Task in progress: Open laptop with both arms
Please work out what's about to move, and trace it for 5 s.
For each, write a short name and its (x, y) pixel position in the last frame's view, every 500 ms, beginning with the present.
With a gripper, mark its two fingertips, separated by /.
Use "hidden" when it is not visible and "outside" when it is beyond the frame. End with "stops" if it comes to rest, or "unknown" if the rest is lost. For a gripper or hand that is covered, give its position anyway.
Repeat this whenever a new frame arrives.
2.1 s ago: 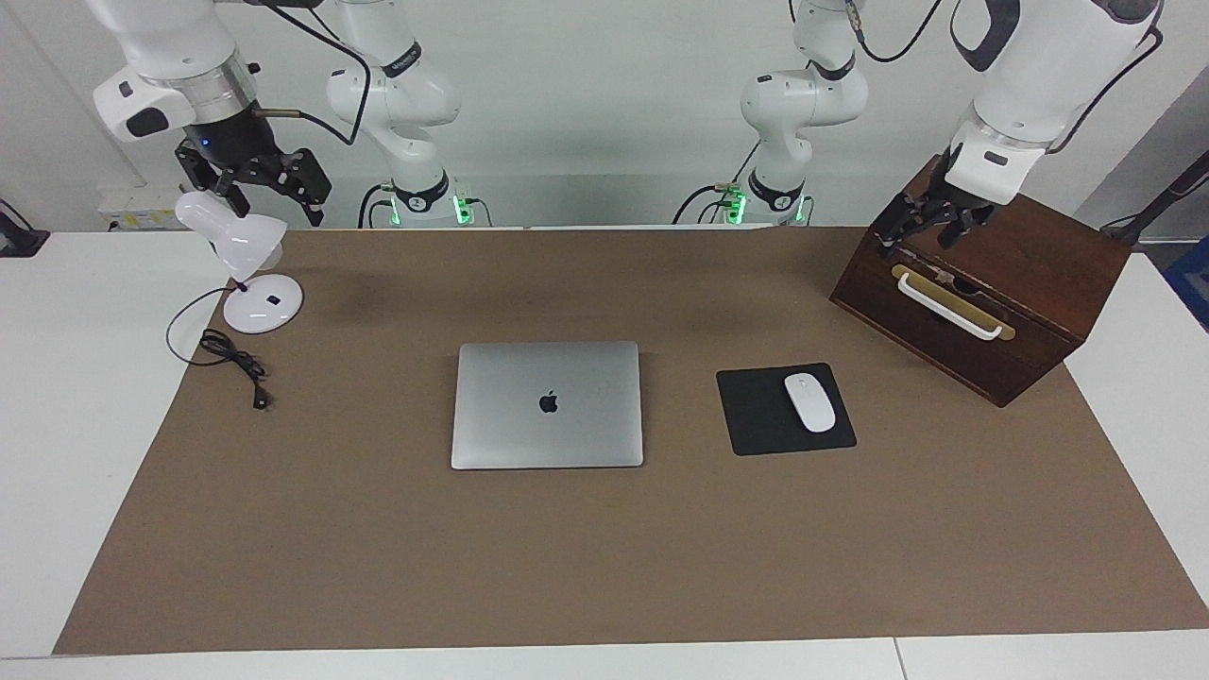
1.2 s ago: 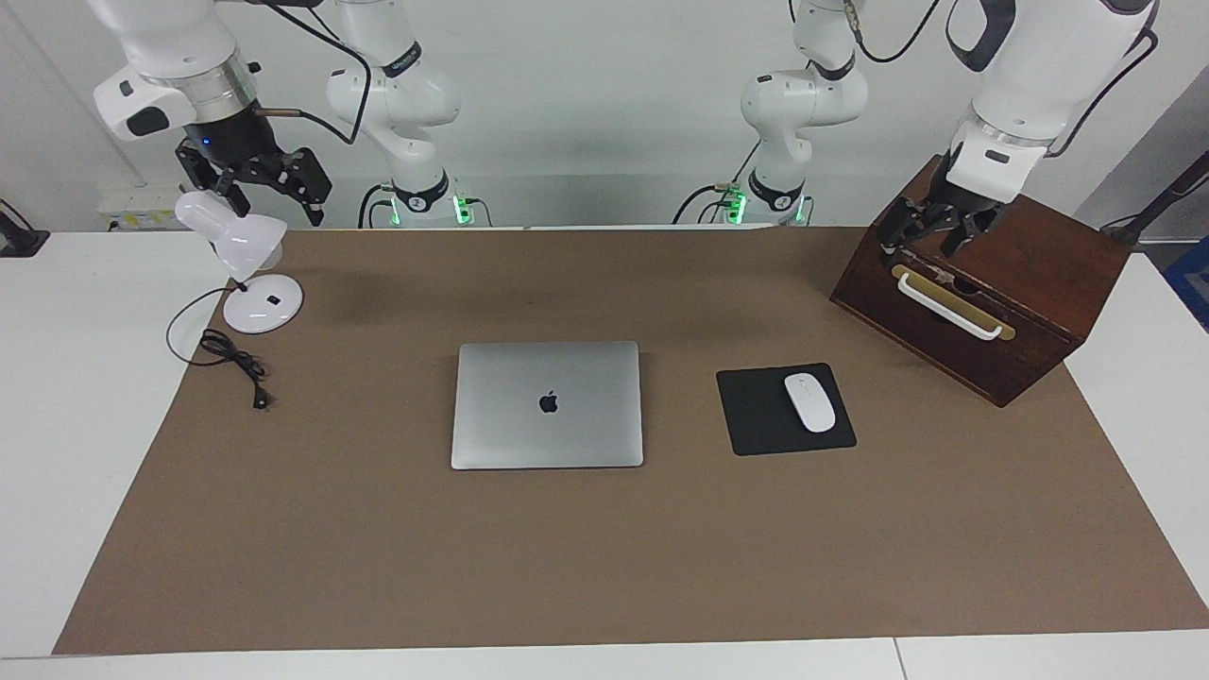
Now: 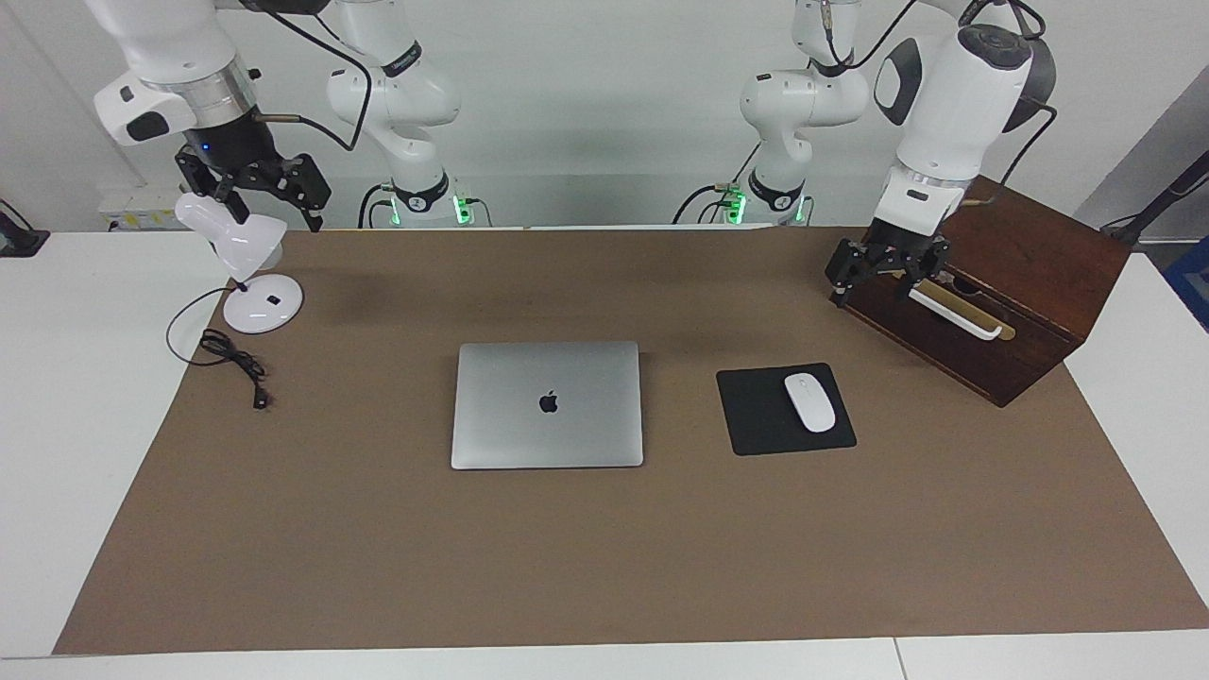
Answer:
robot's left gripper: (842, 303)/(897, 297) (786, 295)/(842, 295) (743, 288)/(798, 286) (726, 303)/(771, 293) (703, 334)/(721, 309) (694, 334)/(694, 330) (688, 342)/(687, 341) (666, 348)/(666, 348) (647, 349)/(646, 349) (630, 351)/(630, 351) (627, 358)/(627, 358)
robot's right gripper: (247, 218)/(315, 226) (286, 282)/(347, 282) (388, 316)/(438, 317) (452, 332)/(490, 339) (480, 336)/(510, 345) (483, 317)/(506, 329) (497, 303)/(520, 316) (498, 302)/(521, 316) (497, 306)/(520, 321) (494, 314)/(517, 330) (492, 321)/(514, 338)

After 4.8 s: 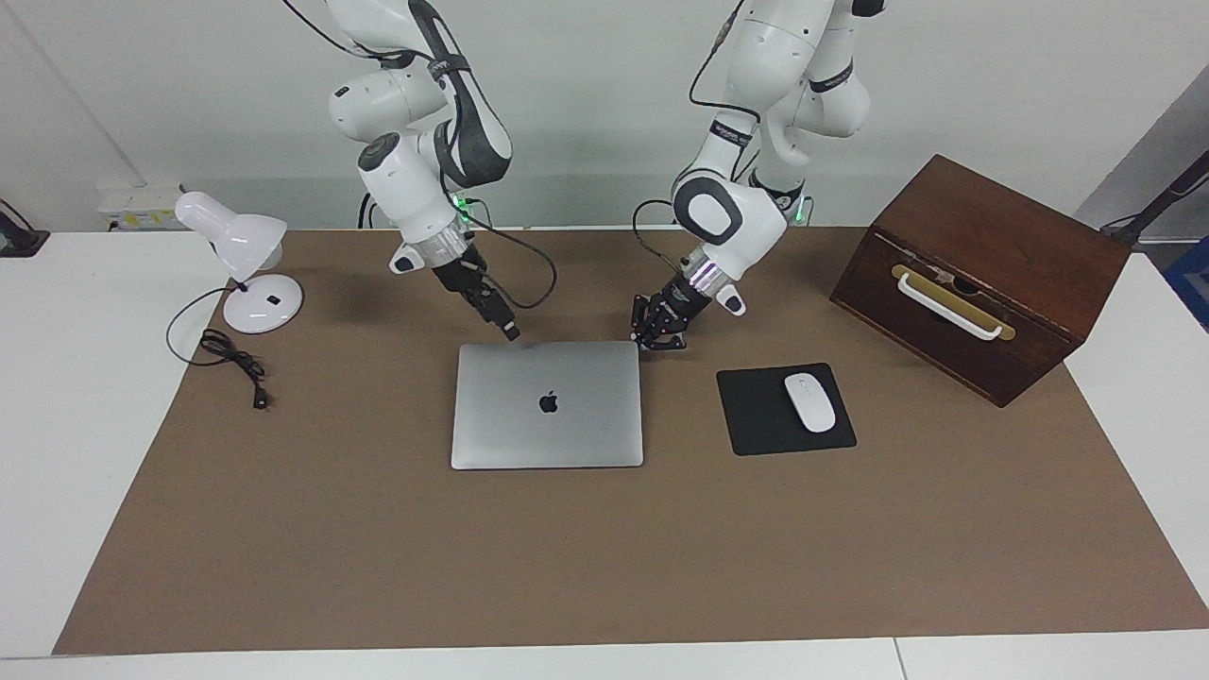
robot's right gripper: (492, 320)/(515, 336) (492, 325)/(514, 342) (491, 337)/(514, 354) (493, 341)/(516, 359) (493, 343)/(517, 361) (495, 345)/(519, 362) (500, 356)/(524, 373) (504, 363)/(528, 378) (500, 378)/(526, 391) (494, 389)/(520, 401) (485, 400)/(512, 411)

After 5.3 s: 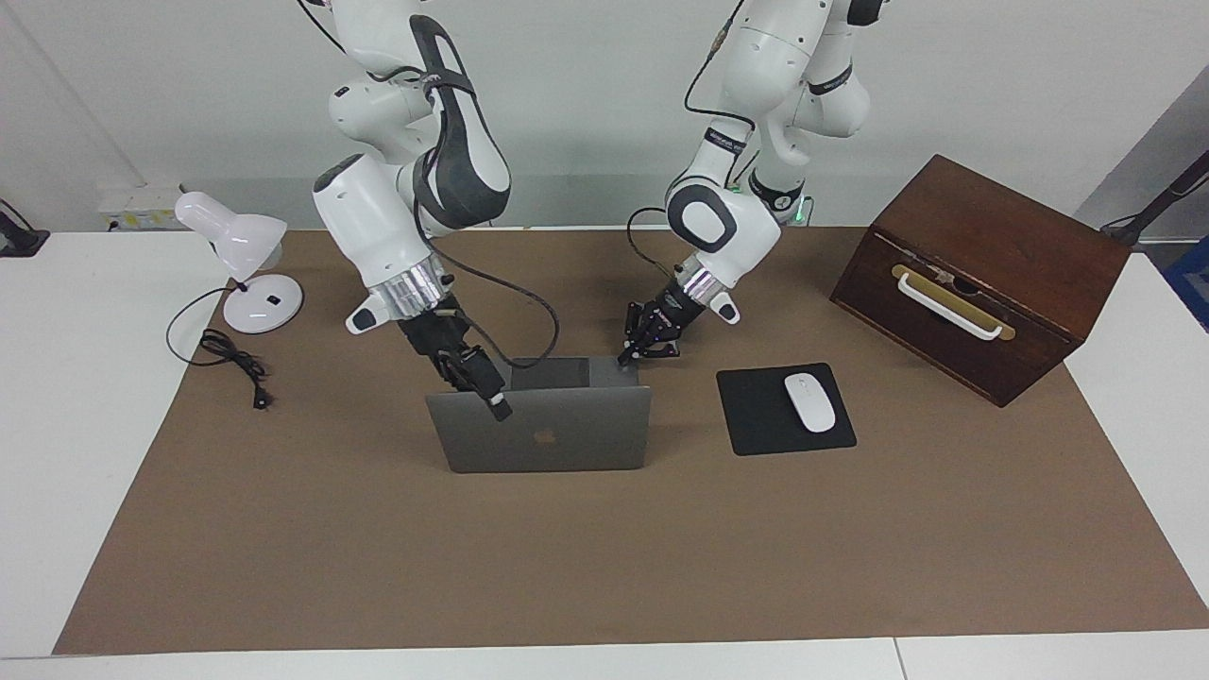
robot's left gripper: (622, 364)/(622, 364) (622, 364)/(622, 364) (622, 364)/(622, 364) (622, 364)/(622, 364) (622, 364)/(622, 364) (622, 364)/(622, 364) (632, 372)/(631, 372) (658, 382)/(658, 382) (729, 407)/(728, 407) (789, 423)/(789, 423) (831, 430)/(830, 430)
robot's right gripper: (477, 404)/(504, 416) (466, 411)/(495, 422) (462, 419)/(491, 432) (461, 427)/(488, 439) (471, 420)/(500, 432) (480, 386)/(507, 395) (455, 366)/(481, 373) (417, 367)/(459, 371) (373, 361)/(425, 363) (321, 345)/(379, 349) (283, 313)/(343, 315)

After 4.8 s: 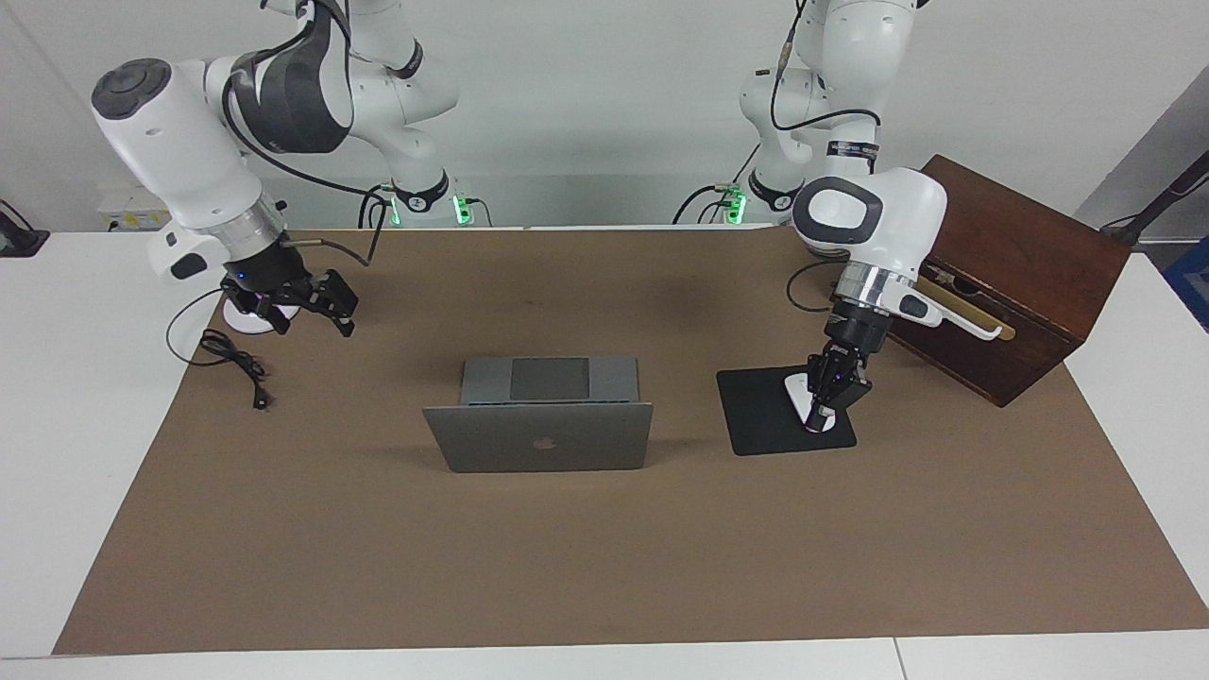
robot's left gripper: (818, 428)/(817, 428) (853, 433)/(852, 433) (891, 437)/(891, 437) (915, 416)/(915, 416) (916, 344)/(916, 344) (910, 274)/(910, 274) (895, 277)/(919, 270) (884, 280)/(931, 265) (861, 277)/(913, 265) (876, 269)/(928, 257) (873, 270)/(927, 258)
robot's right gripper: (288, 328)/(348, 330) (268, 280)/(330, 280) (247, 238)/(312, 240) (243, 218)/(309, 221) (231, 220)/(299, 225) stops

